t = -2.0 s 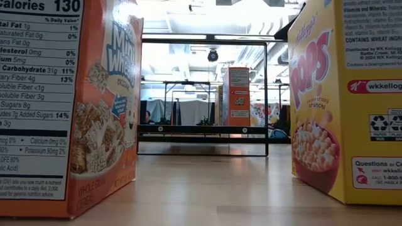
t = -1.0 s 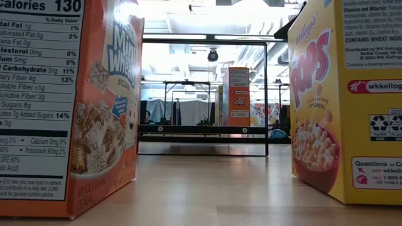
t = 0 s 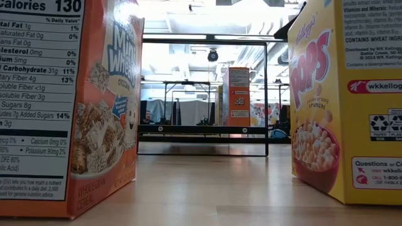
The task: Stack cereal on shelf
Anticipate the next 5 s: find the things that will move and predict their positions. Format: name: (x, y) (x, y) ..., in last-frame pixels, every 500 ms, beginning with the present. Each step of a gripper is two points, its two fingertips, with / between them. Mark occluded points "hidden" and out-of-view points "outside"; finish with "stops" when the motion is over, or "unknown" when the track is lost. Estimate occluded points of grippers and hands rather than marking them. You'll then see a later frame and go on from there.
yellow Corn Pops cereal box: hidden hidden hidden hidden hidden (130, 36) (162, 59) (182, 89) (175, 96) (173, 98) (176, 102)
left gripper: outside outside outside outside outside (108, 28)/(125, 20) (138, 52)/(153, 45) (163, 87)/(176, 81) (158, 92)/(171, 87) (157, 92)/(171, 87) (162, 90)/(178, 85)

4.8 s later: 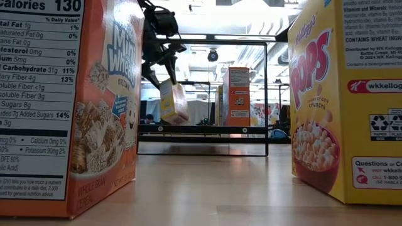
yellow Corn Pops cereal box: (175, 102) (179, 102) (178, 102) (181, 102) (183, 103) (184, 103) (186, 103) (190, 104) stops
left gripper: (160, 90)/(175, 85) (167, 88)/(183, 84) (168, 82)/(184, 79) (162, 60)/(173, 52) (167, 68)/(175, 62) (177, 84)/(182, 82) (185, 98)/(189, 97) (193, 101)/(196, 99) (197, 100)/(200, 97) (172, 92)/(175, 91) (180, 105)/(183, 102)

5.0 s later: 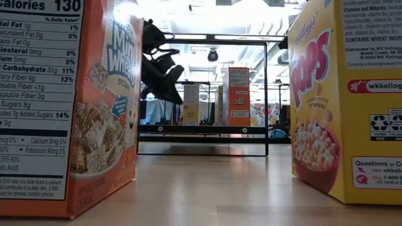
yellow Corn Pops cereal box: (191, 105) (195, 105) (196, 105) (197, 105) (199, 105) (199, 105) (198, 105) (198, 105) (200, 105) stops
left gripper: (180, 105)/(183, 102) (183, 107)/(186, 104) (184, 106)/(186, 103) (185, 102)/(188, 99) (188, 99)/(191, 95) (188, 95)/(191, 92) (183, 96)/(186, 94) (190, 105)/(193, 102) (196, 101)/(198, 98) (201, 97)/(204, 94) (190, 105)/(193, 102)

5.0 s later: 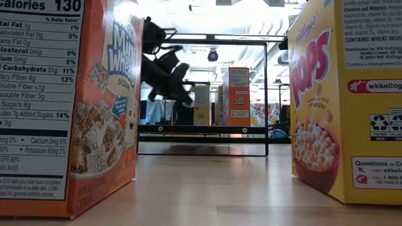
yellow Corn Pops cereal box: (202, 105) (202, 105) (212, 105) stops
left gripper: (190, 105)/(193, 102) (192, 112)/(195, 109) (200, 114)/(203, 110) (180, 97)/(183, 94) (139, 75)/(142, 73) (105, 74)/(120, 72) (92, 97)/(116, 94) (93, 114)/(116, 111) (100, 97)/(121, 93) (119, 82)/(140, 78) (146, 77)/(165, 73)

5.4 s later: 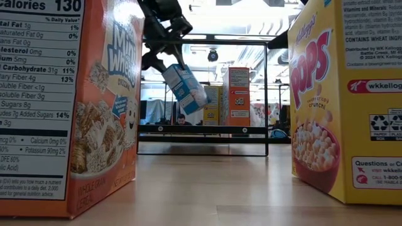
blue cereal box: (186, 89) (186, 98) (187, 103) (189, 102) (193, 102) (200, 102) (201, 102) (201, 102) (202, 102) (205, 102) (207, 102)
left gripper: (166, 73)/(185, 69) (170, 76)/(186, 68) (170, 78)/(182, 67) (158, 88)/(163, 87) (175, 96)/(178, 94) (187, 105)/(190, 102) (185, 105)/(188, 102) (187, 103)/(189, 100) (191, 105)/(194, 101) (193, 107)/(196, 104) (195, 107)/(198, 104)

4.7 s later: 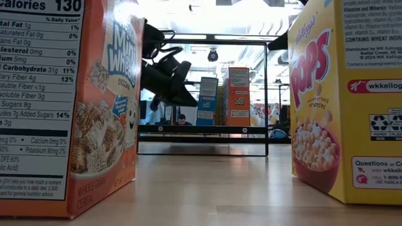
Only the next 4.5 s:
left gripper: (196, 107)/(199, 104) (195, 107)/(197, 104) (197, 114)/(200, 110) (199, 109)/(201, 106) (199, 106)/(202, 102) (194, 96)/(197, 93) (183, 54)/(186, 51) outside outside outside

